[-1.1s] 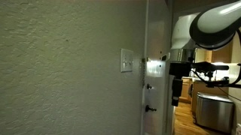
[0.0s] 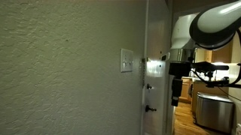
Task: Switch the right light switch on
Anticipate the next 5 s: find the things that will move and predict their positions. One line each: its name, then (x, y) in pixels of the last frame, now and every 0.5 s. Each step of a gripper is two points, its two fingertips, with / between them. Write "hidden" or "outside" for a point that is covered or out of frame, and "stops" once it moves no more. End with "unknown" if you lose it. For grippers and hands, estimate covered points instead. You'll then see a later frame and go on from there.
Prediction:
gripper: (174, 100)/(174, 106) (163, 92)/(163, 98) (150, 83)/(145, 87) (145, 78)/(139, 81) (145, 77)/(138, 80) (143, 69)/(136, 71) (140, 66)/(134, 67) (136, 66)/(132, 66) (133, 65)/(130, 65) stops

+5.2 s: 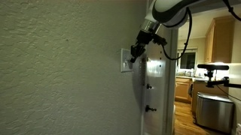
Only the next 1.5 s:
gripper: (132, 62)/(132, 62) (136, 55)/(135, 55) (141, 62)/(138, 62) (149, 76)/(144, 77)

